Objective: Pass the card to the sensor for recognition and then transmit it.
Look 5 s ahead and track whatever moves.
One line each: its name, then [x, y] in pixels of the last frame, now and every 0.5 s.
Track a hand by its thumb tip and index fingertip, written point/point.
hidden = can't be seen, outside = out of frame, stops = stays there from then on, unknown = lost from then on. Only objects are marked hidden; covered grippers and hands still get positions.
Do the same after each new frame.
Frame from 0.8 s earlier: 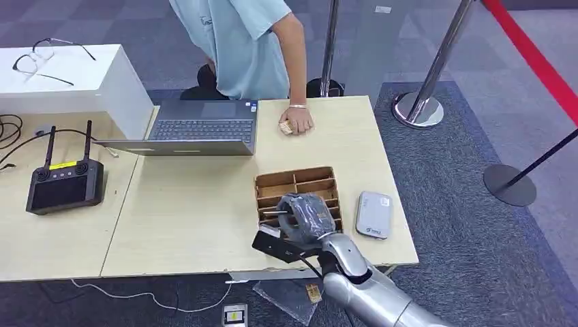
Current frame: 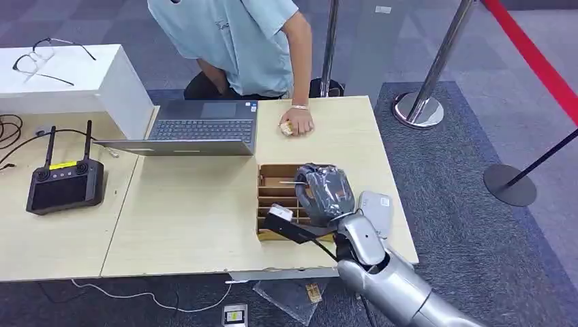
thin card: [294, 182] [306, 162] [310, 136] [309, 141] [309, 145] [306, 139] [299, 115] [238, 105] [220, 95] [219, 93] [248, 56]
small stack of tan cards: [288, 127] [291, 127] [304, 130] hidden hidden hidden [294, 109] [236, 95] [224, 89] [227, 89] [256, 57]
five-fingered robot hand: [300, 187]/[301, 177] [313, 168]/[312, 158] [320, 150]/[317, 138] [318, 151]/[316, 140] [316, 153]/[315, 142] [316, 159]/[312, 138] [318, 171]/[306, 125] [321, 174]/[308, 125] [330, 169]/[318, 117] [384, 143]/[390, 84] [441, 130]/[457, 59]
human hand on the right: [281, 123]/[295, 135] [287, 121]/[297, 135] [314, 123]/[303, 142] [316, 130]/[306, 148] [317, 137]/[309, 154] [315, 136]/[306, 147] [307, 120]/[295, 121] [241, 102]/[229, 106] [229, 93]/[215, 98] [230, 92]/[214, 98] [256, 58]/[245, 54]
human hand on the left: [227, 88]/[222, 94] [230, 84]/[223, 91] [221, 89]/[209, 98] [223, 90]/[211, 98] [224, 90]/[213, 98] [216, 90]/[206, 97] [195, 90]/[186, 96] [207, 95]/[193, 100] [200, 97]/[186, 103] [197, 98]/[182, 104] [208, 99]/[179, 102]

